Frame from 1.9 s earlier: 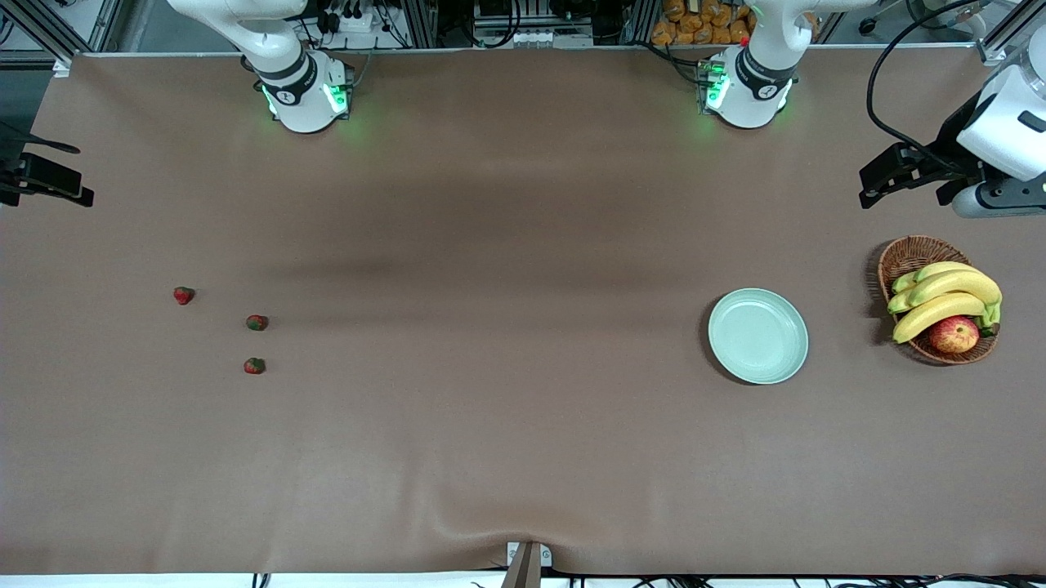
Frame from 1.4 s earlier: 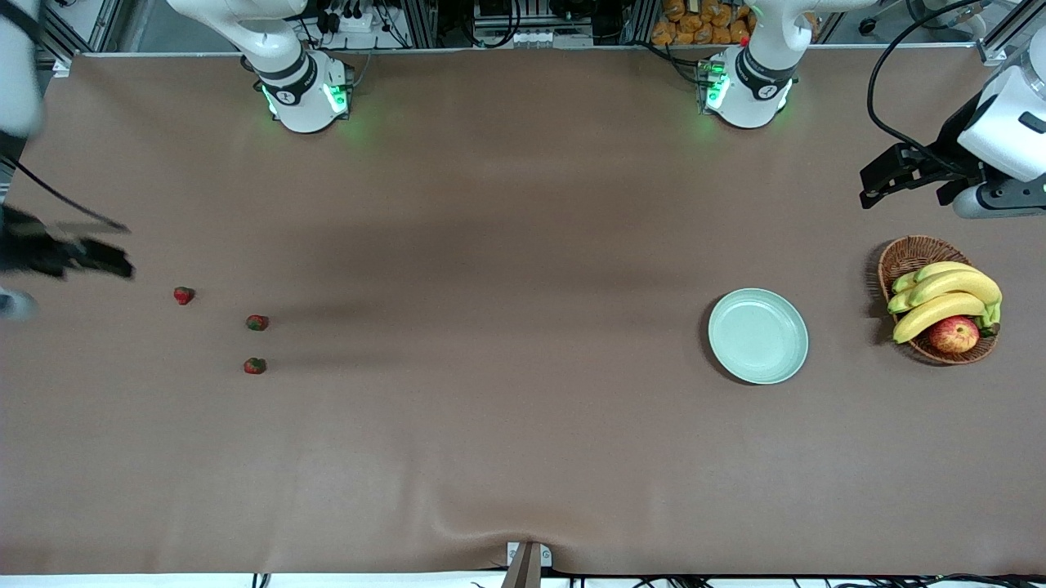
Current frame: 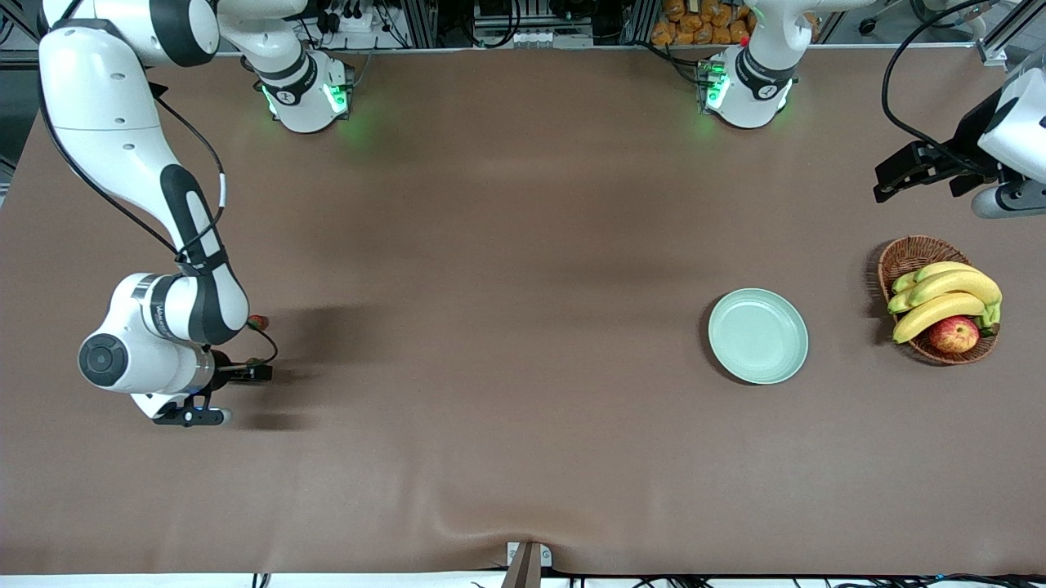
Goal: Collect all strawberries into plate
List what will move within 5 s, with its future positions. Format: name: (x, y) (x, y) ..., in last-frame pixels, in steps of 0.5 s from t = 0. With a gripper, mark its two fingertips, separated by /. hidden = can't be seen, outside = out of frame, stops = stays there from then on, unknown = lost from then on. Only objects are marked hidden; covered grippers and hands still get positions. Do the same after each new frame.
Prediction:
robot's left gripper: (878, 198)/(948, 191) (889, 190)/(958, 182) (888, 191)/(957, 183) (845, 233)/(906, 227) (756, 273)/(811, 273) (671, 291)/(720, 284) (617, 289)/(662, 278) (568, 294)/(609, 278) (543, 301)/(579, 285) (550, 304)/(581, 290) (547, 300)/(570, 290)
robot's right gripper: (225, 374)/(266, 375) (247, 368)/(265, 368) (274, 384)/(289, 384) (441, 339)/(456, 341) (536, 298)/(550, 298) (540, 296)/(558, 297) (490, 321)/(526, 329) (333, 348)/(371, 360) (250, 347)/(290, 351) (236, 340)/(277, 341) (231, 331)/(260, 329)

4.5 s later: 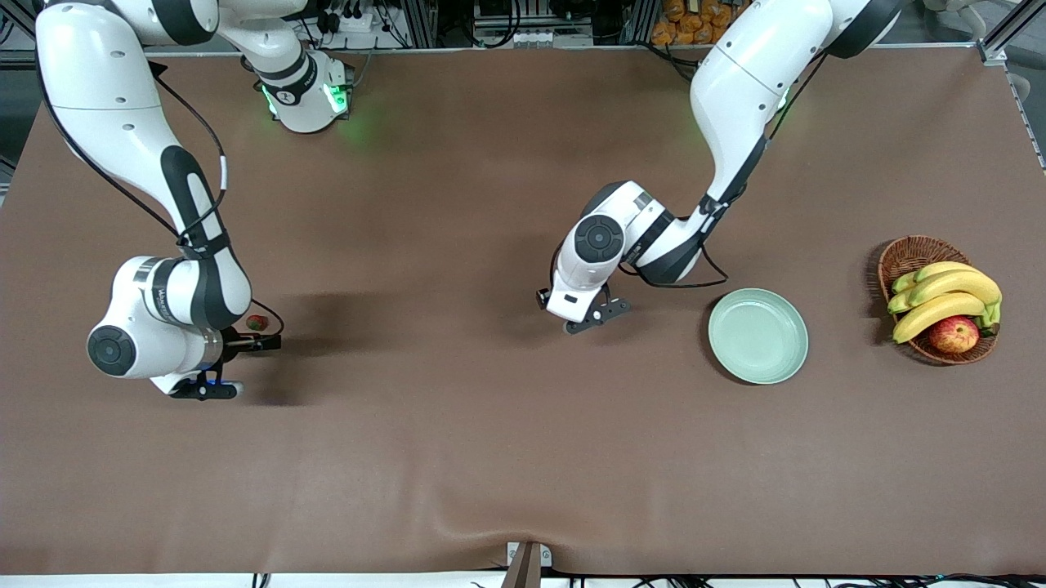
red strawberry: (257, 322) (257, 322) hidden hidden hidden hidden hidden (552, 315) hidden hidden hidden
robot's left gripper: (550, 304)/(581, 290) (547, 300)/(570, 290) (557, 310)/(569, 304) (633, 335)/(646, 329) (748, 342)/(763, 338) (764, 341)/(790, 334) (721, 330)/(766, 318) (644, 314)/(686, 296) (568, 313)/(606, 292) (537, 323)/(573, 304) (535, 322)/(566, 306)
robot's right gripper: (236, 340)/(276, 341) (231, 331)/(260, 329) (243, 324)/(264, 322) (249, 324)/(262, 322) (333, 344)/(346, 345) (493, 317)/(504, 321) (548, 309)/(559, 314) (503, 324)/(530, 345) (318, 350)/(358, 368) (217, 340)/(261, 343) (156, 321)/(198, 319)

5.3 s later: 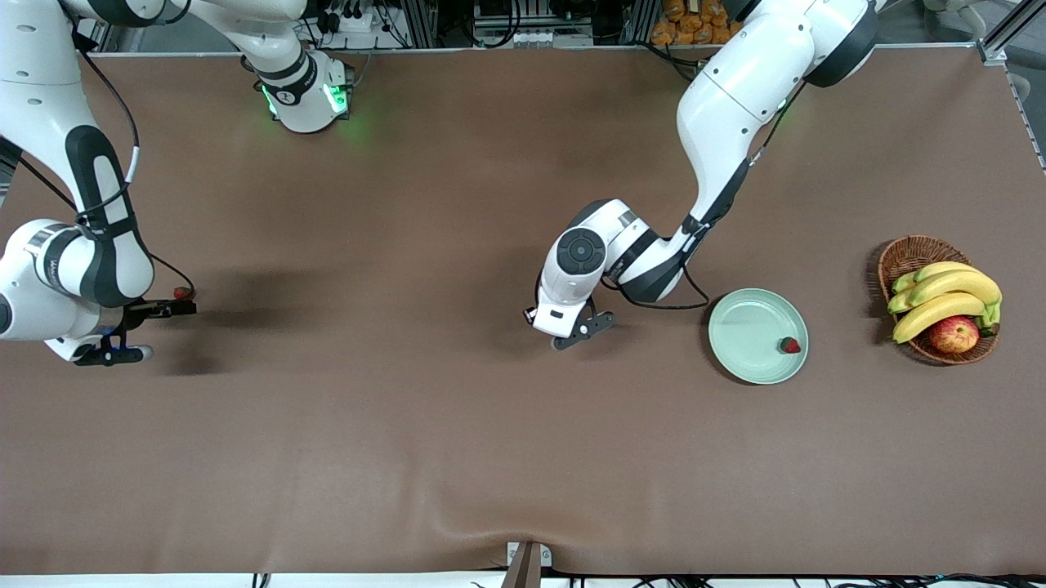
red strawberry: (183, 296) hidden hidden hidden hidden hidden hidden hidden (551, 323) (551, 323) hidden
robot's left gripper: (542, 320)/(559, 311) (565, 329)/(577, 322) (660, 334)/(675, 327) (725, 331)/(740, 327) (744, 334)/(767, 330) (743, 339)/(789, 331) (718, 326)/(766, 319) (660, 312)/(705, 299) (627, 317)/(669, 300) (592, 317)/(630, 298) (556, 323)/(590, 298)
robot's right gripper: (151, 311)/(192, 309) (162, 298)/(200, 295) (172, 295)/(196, 293) (178, 294)/(193, 293) (180, 302)/(191, 300) (283, 341)/(294, 342) (462, 313)/(472, 318) (539, 312)/(547, 318) (539, 317)/(559, 334) (471, 348)/(492, 376) (323, 325)/(357, 349)

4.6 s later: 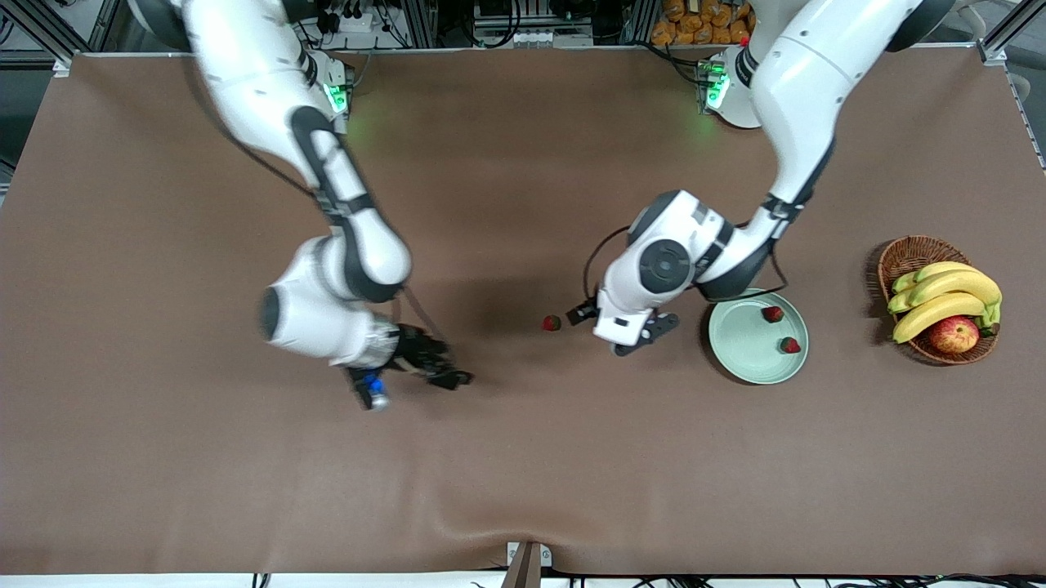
red strawberry: (551, 323) hidden hidden hidden hidden hidden hidden hidden hidden (731, 354) (731, 354)
robot's left gripper: (580, 316)/(618, 295) (554, 326)/(587, 301) (537, 331)/(562, 309) (540, 333)/(561, 314) (541, 327)/(552, 317) (557, 345)/(568, 335) (629, 339)/(643, 331) (712, 340)/(728, 335) (741, 340)/(769, 335) (765, 347)/(816, 336) (795, 297)/(858, 285)
robot's right gripper: (450, 349)/(472, 377) (299, 317)/(336, 340) (160, 273)/(213, 283) (58, 243)/(121, 241) (44, 238)/(109, 236) (42, 235)/(107, 233) (41, 232)/(106, 233) (44, 222)/(108, 223) (46, 218)/(110, 220) (54, 223)/(119, 223) (54, 223)/(118, 223)

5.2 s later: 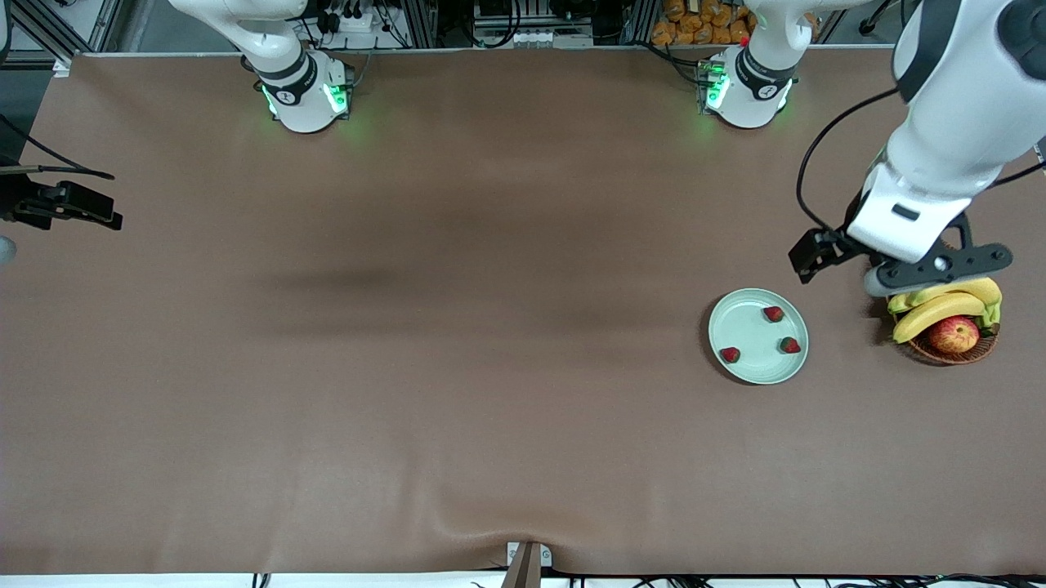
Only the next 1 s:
robot's left gripper: (804, 278)/(869, 266) (853, 245)/(921, 235) (879, 213)/(949, 206)

